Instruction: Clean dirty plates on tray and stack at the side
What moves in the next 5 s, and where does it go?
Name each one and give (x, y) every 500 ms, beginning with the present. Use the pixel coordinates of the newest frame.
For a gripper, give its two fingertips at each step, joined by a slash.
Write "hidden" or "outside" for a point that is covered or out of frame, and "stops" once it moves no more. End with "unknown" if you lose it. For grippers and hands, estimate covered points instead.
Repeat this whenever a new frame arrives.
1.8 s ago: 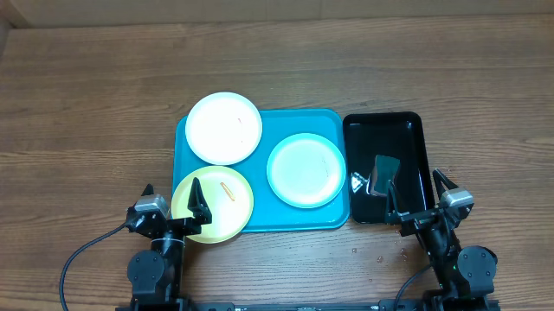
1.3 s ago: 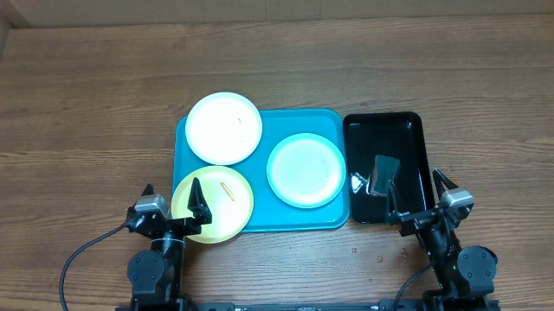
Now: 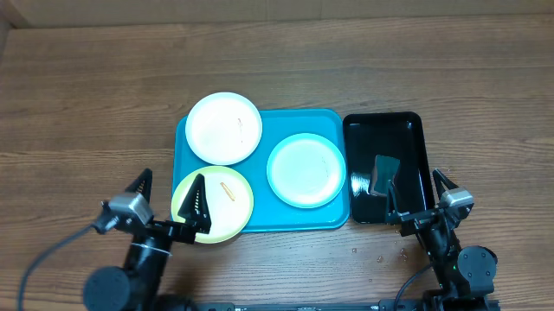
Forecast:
robot's left gripper: (152, 170)/(199, 174) (168, 160)/(213, 153) (217, 162)/(233, 159) (246, 170)/(265, 168) (261, 176)/(272, 175) (263, 178)/(272, 177) (265, 176)/(271, 176) (265, 177)/(271, 176) (264, 177)/(275, 176) (268, 186)/(278, 184) (256, 166)/(273, 163)
robot's right gripper: (389, 182)/(433, 171) (389, 182)/(433, 171) (389, 182)/(433, 171) (389, 182)/(433, 171) (389, 182)/(433, 171) (389, 182)/(433, 171) (389, 182)/(433, 171) (388, 183)/(431, 172) (408, 184)/(457, 168) (408, 181)/(456, 172) (397, 158)/(443, 161)

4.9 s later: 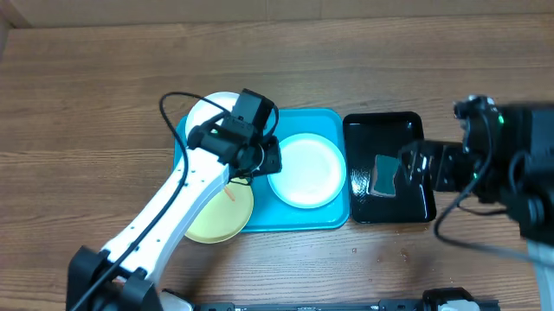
green sponge: (384, 175) (384, 175) (384, 176) (384, 176) (385, 173) (391, 162) stops
robot's left gripper: (259, 165)/(276, 161) (253, 172)/(269, 170) (254, 171)/(271, 168) (253, 171)/(271, 168) (251, 170)/(269, 167) (254, 169)/(269, 167) (256, 170)/(268, 169) (263, 175)/(275, 174) (267, 178)/(267, 178) (255, 179)/(255, 179) (257, 179)/(258, 179)
robot's right gripper: (399, 157)/(448, 158) (389, 164)/(419, 169) (379, 171)/(400, 175) (376, 177)/(390, 179) (384, 179)/(385, 179) (391, 163)/(391, 163) stops

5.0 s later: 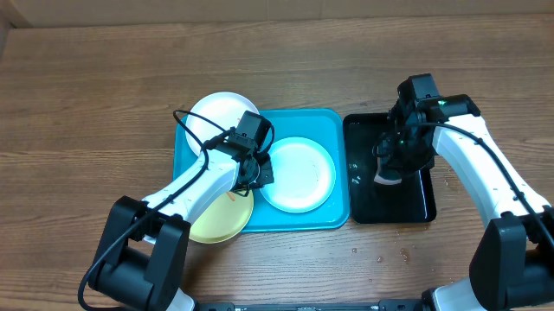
green sponge: (389, 162) (371, 155) (321, 165) (318, 162) (319, 161) (319, 165) (305, 168) (294, 165) (359, 166) (378, 179) (380, 182)
robot's right gripper: (389, 166)/(389, 166) (374, 157)/(374, 157) (319, 169)/(319, 169) (318, 164)/(318, 164) (321, 161)/(321, 161) (321, 166)/(321, 166) (300, 183)/(300, 183) (293, 162)/(293, 162) (372, 162)/(372, 162) (381, 184)/(383, 184) (382, 153)/(408, 155)

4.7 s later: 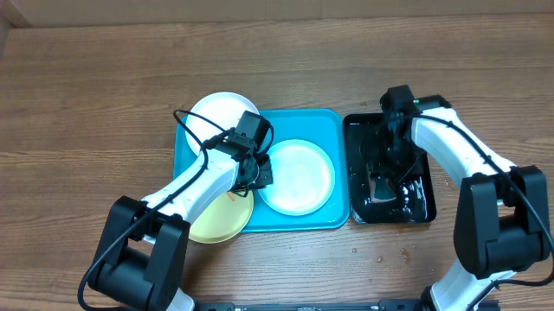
light blue plate: (296, 177) (296, 177) (299, 162) (303, 142) (307, 123) (339, 121) (368, 119) (387, 106) (414, 70) (404, 71) (401, 77)
robot's left gripper: (255, 181)/(260, 180) (254, 181)/(261, 180) (255, 180)/(261, 179) (266, 162)/(266, 162) (267, 125)/(267, 125) (297, 114)/(297, 114) (329, 112)/(329, 112) (346, 93)/(346, 93) (385, 65)/(385, 65) stops
robot's right gripper: (374, 179)/(396, 180) (403, 145)/(429, 151) (415, 138)/(455, 153) (416, 130)/(455, 144) (416, 129)/(455, 144) (429, 119)/(467, 138) (479, 127)/(514, 154) stops

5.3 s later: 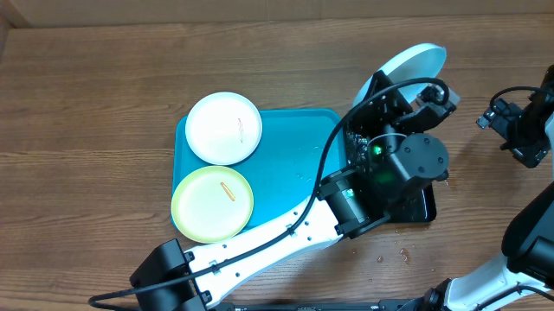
light blue plate: (399, 81) (390, 134) (313, 106) (175, 107) (121, 129) (124, 145) (129, 149) stops
robot's left gripper: (378, 73)/(378, 73) (348, 116)/(348, 116) (264, 107)/(264, 107) (132, 127)/(132, 126) (69, 160)/(69, 160) (98, 171)/(98, 171) (110, 176)/(127, 157) (153, 146)/(171, 134) (183, 146)/(208, 140) (183, 141)/(199, 137) (180, 137)/(196, 133)

